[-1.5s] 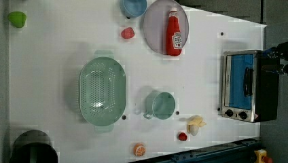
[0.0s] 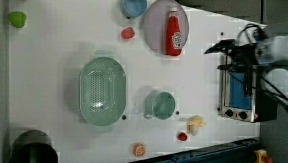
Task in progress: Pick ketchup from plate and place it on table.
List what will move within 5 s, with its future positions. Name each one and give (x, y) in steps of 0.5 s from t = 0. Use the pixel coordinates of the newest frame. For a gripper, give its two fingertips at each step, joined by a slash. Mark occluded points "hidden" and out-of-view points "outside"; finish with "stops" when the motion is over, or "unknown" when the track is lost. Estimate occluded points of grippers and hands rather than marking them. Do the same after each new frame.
red ketchup bottle: (174, 33) (174, 33) (174, 33) (173, 33) (174, 32) (175, 30) (201, 32) (227, 42) (231, 71) (212, 89) (192, 90)
black robot gripper: (204, 53)/(218, 68) (191, 48)/(204, 58) (178, 44)/(191, 49) (168, 37)/(181, 40) (164, 35)/(179, 36) (165, 34)/(180, 35) (191, 35)/(206, 35) (216, 44)/(233, 45) (219, 73)/(237, 74) (202, 91)/(218, 92) (188, 91)/(202, 94)

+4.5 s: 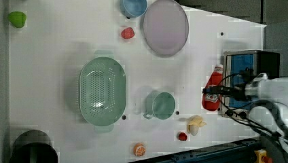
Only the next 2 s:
red ketchup bottle: (213, 89) (193, 90) (188, 90) stops
black robot gripper: (203, 91)/(219, 92) (189, 91)/(203, 94) (199, 84)/(213, 91) (240, 79)/(252, 93) (273, 77)/(283, 96)

